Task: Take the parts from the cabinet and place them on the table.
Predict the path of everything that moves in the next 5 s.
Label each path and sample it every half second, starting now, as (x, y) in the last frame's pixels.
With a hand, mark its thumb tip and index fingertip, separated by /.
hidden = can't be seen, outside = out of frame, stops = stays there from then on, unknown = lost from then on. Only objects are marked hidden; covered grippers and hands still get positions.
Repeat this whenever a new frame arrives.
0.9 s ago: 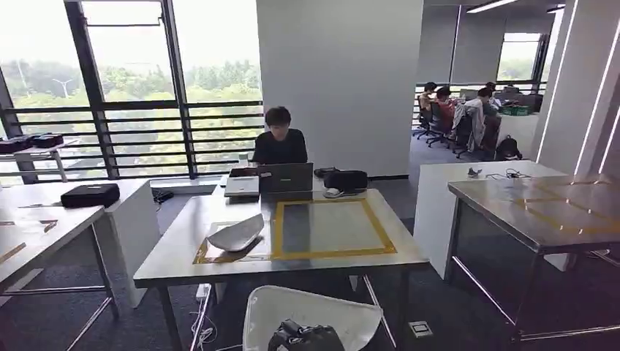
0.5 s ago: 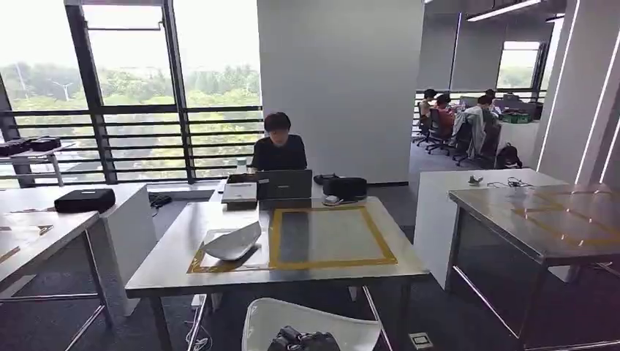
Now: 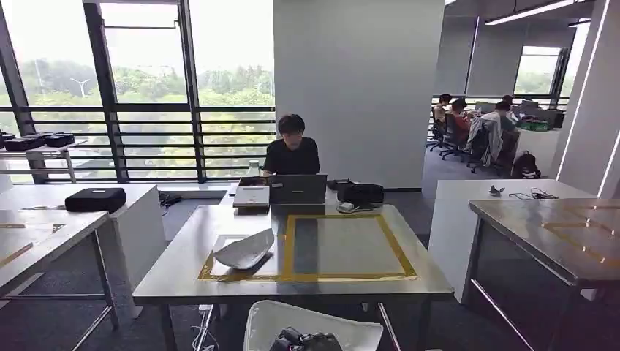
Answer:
white curved plastic part: (309, 336) (306, 334) (306, 332) (307, 331) (308, 331) (309, 337) (311, 341) (316, 344) (322, 348) (314, 349) (296, 347)
right black robot hand: (286, 332)/(272, 348) (282, 330)/(269, 347) (282, 330)/(269, 347) (283, 332)/(271, 347) (285, 334)/(273, 348) (285, 339)/(275, 350) (288, 334)/(277, 348) (299, 338)/(286, 341) (311, 345)/(297, 333) (334, 335)/(330, 304) (363, 314)/(377, 261)

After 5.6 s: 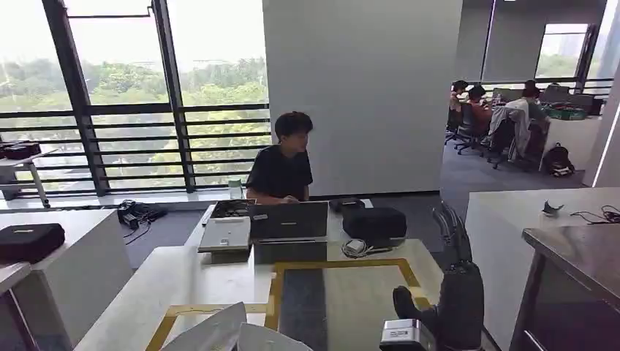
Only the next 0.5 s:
white curved plastic part: (274, 345) (286, 334)
right black robot hand: (399, 288)/(434, 209) (445, 314)/(489, 228)

